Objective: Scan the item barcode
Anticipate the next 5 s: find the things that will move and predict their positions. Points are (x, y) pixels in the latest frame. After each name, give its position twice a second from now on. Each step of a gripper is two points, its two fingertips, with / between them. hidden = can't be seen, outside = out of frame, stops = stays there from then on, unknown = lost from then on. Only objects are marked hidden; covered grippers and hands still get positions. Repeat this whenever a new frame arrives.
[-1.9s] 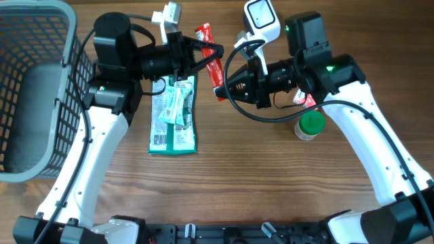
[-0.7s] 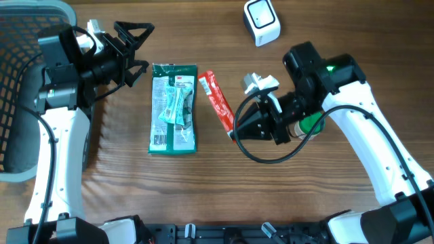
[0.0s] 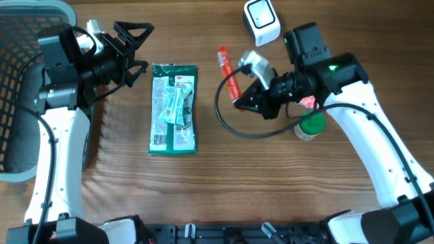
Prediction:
red stick sachet: (231, 78) hidden hidden hidden hidden hidden hidden hidden hidden (283, 109) (283, 109)
robot's right gripper: (238, 102)/(239, 101) (279, 44)/(279, 43) (275, 33)/(275, 33) (275, 30)/(276, 29) (276, 38)/(276, 37) (285, 39)/(286, 38) (308, 63)/(309, 63) (282, 104)/(283, 104) (281, 118)/(285, 119) (279, 109)/(291, 110) (224, 102)/(235, 103)

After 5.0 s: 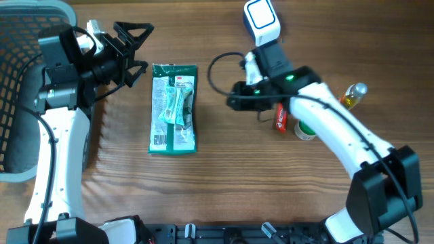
small light teal packet: (176, 105) (176, 105) (176, 105) (179, 106) (196, 112) (212, 117) (218, 119) stops
robot's right gripper: (224, 102)/(235, 103) (202, 120)/(202, 120) (180, 113)/(190, 113) (178, 106)/(181, 106) (216, 94)/(217, 94) (219, 118)/(229, 121) (220, 113)/(220, 113) (211, 124)/(211, 124) (219, 118)/(220, 118) (224, 125)/(224, 125) (223, 98)/(224, 98)

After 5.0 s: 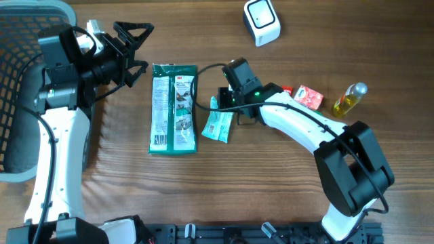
small light teal packet: (218, 120) (218, 120) (219, 120) (219, 120) (223, 123) (228, 126) (229, 126) (230, 126) (230, 125) (227, 123) (229, 115)
robot's left gripper: (146, 59)/(152, 30) (146, 59)/(152, 30) (146, 59)/(152, 30) (140, 90)/(151, 59) (166, 118)/(190, 98) (174, 119)/(195, 105) (206, 121)/(206, 121) (213, 128)/(213, 128) (213, 129)/(213, 129) (209, 122)/(209, 122) (144, 80)/(175, 69)
robot's right gripper: (223, 98)/(224, 98) (238, 119)/(239, 119) (224, 85)/(225, 85) (227, 103)/(228, 103) (227, 112)/(228, 112) (239, 122)/(243, 123) (253, 106)/(270, 108) (244, 114)/(256, 116) (235, 118)/(245, 119) (237, 118)/(237, 118) (240, 108)/(241, 108)

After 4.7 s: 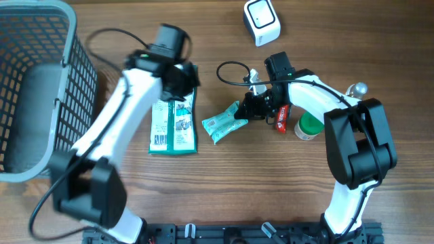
small light teal packet: (225, 123) (231, 110) (241, 84) (264, 11) hidden hidden hidden (258, 112) (270, 123) stops
robot's left gripper: (195, 92)/(195, 92) (133, 79)/(165, 67) stops
robot's right gripper: (236, 117)/(237, 117) (238, 104)/(238, 103) (262, 61)/(263, 61) (279, 6)/(279, 5) outside (256, 19)/(257, 18) (262, 20)/(262, 20) (263, 105)/(265, 104) (259, 107)/(276, 103) (255, 122)/(262, 122) (256, 125)/(268, 125)

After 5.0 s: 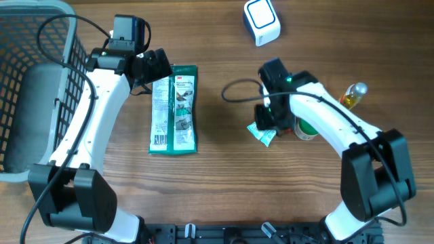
green and white 3M gloves package: (174, 109) (174, 109) (174, 109) (187, 113) (203, 122) (201, 123) (201, 122) (200, 120) (213, 120) (228, 128) (252, 85)
robot's left gripper: (133, 79)/(164, 67) (133, 73)/(165, 61) (154, 92)/(154, 92) (170, 107)/(170, 107) (195, 114)/(195, 114) (190, 126)/(190, 126) (190, 126)/(191, 126) (190, 125)/(191, 125) (169, 87)/(170, 87) (135, 86)/(158, 78) (132, 87)/(161, 77)
robot's right gripper: (256, 125)/(268, 125) (208, 106)/(225, 105) (206, 110)/(228, 109) (218, 105)/(243, 107) (225, 106)/(249, 109) (223, 108)/(246, 111) (207, 110)/(222, 113) (202, 120)/(207, 121) (214, 118)/(214, 118) (231, 129)/(231, 129) (252, 82)/(252, 81)

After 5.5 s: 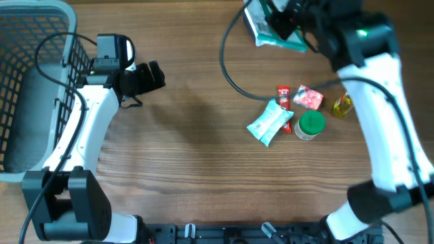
green and white 3M gloves package: (273, 22) (271, 16) (269, 9) (258, 20) (240, 60) (231, 99) stops
robot's right gripper: outside outside outside (240, 4)/(240, 4) (237, 63)/(238, 63) (229, 83)/(258, 80) (225, 59)/(254, 55) (224, 57)/(253, 53) (248, 19)/(288, 8) (328, 114)/(380, 84) (335, 129)/(389, 108)

